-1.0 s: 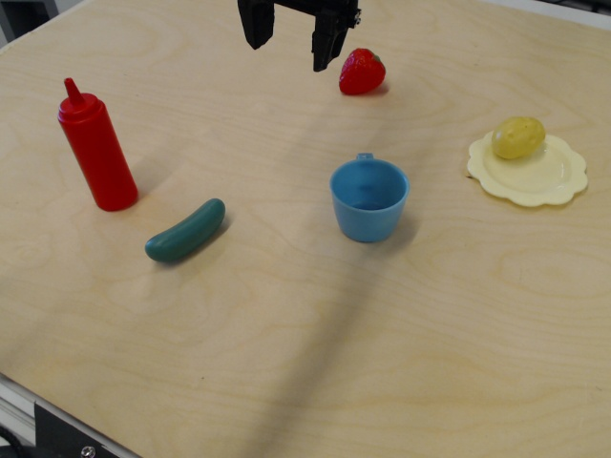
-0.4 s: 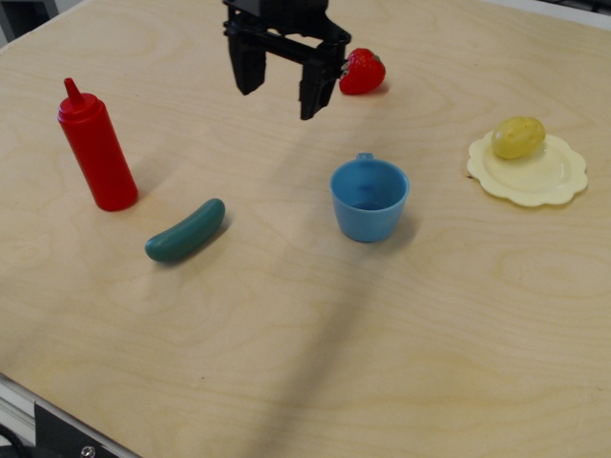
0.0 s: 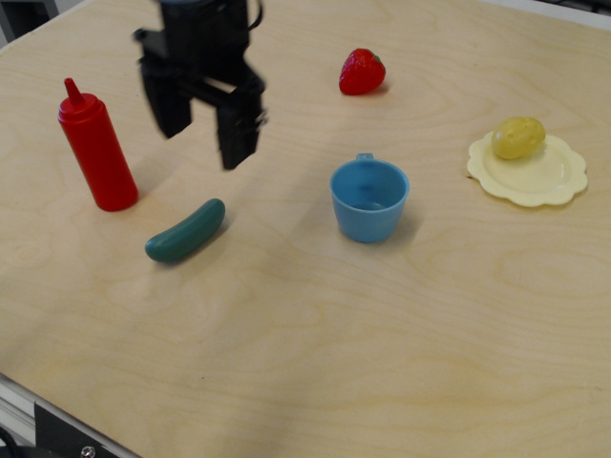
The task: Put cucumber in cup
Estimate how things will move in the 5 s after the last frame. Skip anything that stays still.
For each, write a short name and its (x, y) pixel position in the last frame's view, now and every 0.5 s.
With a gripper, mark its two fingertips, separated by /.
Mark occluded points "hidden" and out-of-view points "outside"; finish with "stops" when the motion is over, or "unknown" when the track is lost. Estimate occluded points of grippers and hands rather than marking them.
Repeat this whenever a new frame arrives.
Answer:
green toy cucumber: (187, 232) (187, 232) (187, 232) (187, 232) (182, 216) (234, 153) (312, 149) (341, 177) (337, 173) (352, 178) (366, 196)
black robot gripper: (176, 134)/(231, 167) (154, 178)/(206, 217) (132, 207)/(180, 245) (152, 234)/(190, 262) (159, 230)/(185, 246) (212, 166)/(240, 180) (289, 161)/(319, 178) (317, 191)/(344, 210) (311, 185)/(338, 204) (315, 173)/(348, 199) (309, 161)/(357, 198)

